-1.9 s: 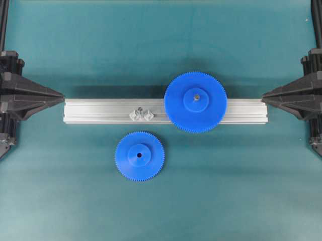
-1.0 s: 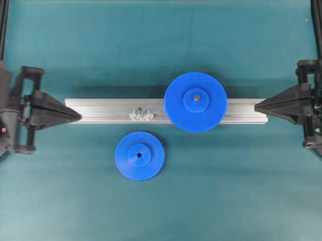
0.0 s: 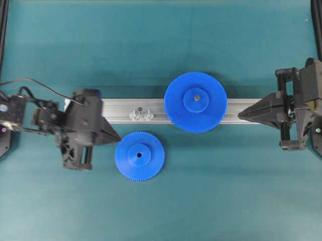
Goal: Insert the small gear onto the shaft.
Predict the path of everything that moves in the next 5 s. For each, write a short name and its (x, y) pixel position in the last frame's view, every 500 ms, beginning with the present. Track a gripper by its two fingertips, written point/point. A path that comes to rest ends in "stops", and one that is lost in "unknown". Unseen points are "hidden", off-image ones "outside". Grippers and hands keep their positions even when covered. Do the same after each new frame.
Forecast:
robot's left gripper: (119, 139)/(119, 140) (132, 147)/(131, 149) (140, 151)/(140, 152) (143, 152)/(143, 153) (143, 153)/(143, 155) (142, 153)/(142, 155) (143, 153)/(143, 156) (146, 139)/(143, 171) stops

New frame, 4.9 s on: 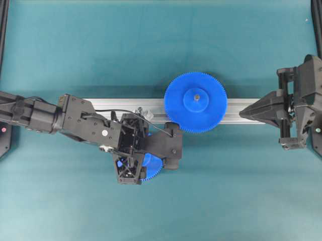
small blue gear: (139, 156) (139, 156) (139, 156) (140, 156) (142, 155) (144, 153) (147, 151) (146, 139) (146, 129) (144, 117) (143, 110)
robot's left gripper: (146, 141)/(144, 172) (144, 141)/(142, 171) (143, 144)/(141, 168) (144, 144)/(142, 168) (147, 142)/(145, 167) (149, 138)/(146, 165) (153, 134)/(150, 163) (149, 122)/(148, 150) (149, 112)/(149, 141) (149, 102)/(149, 130) (149, 92)/(150, 120)

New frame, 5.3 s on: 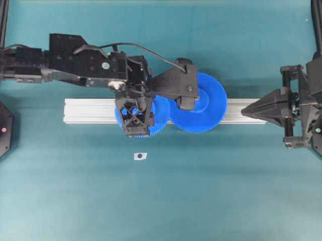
robot's left gripper: (148, 96)/(149, 122) (146, 99)/(147, 124) (144, 98)/(145, 123) (143, 93)/(143, 118) (140, 94)/(140, 119) (140, 93)/(140, 118) (139, 93)/(139, 118) (140, 91)/(139, 119) (144, 90)/(143, 118) (146, 90)/(145, 119) (144, 91)/(144, 123)

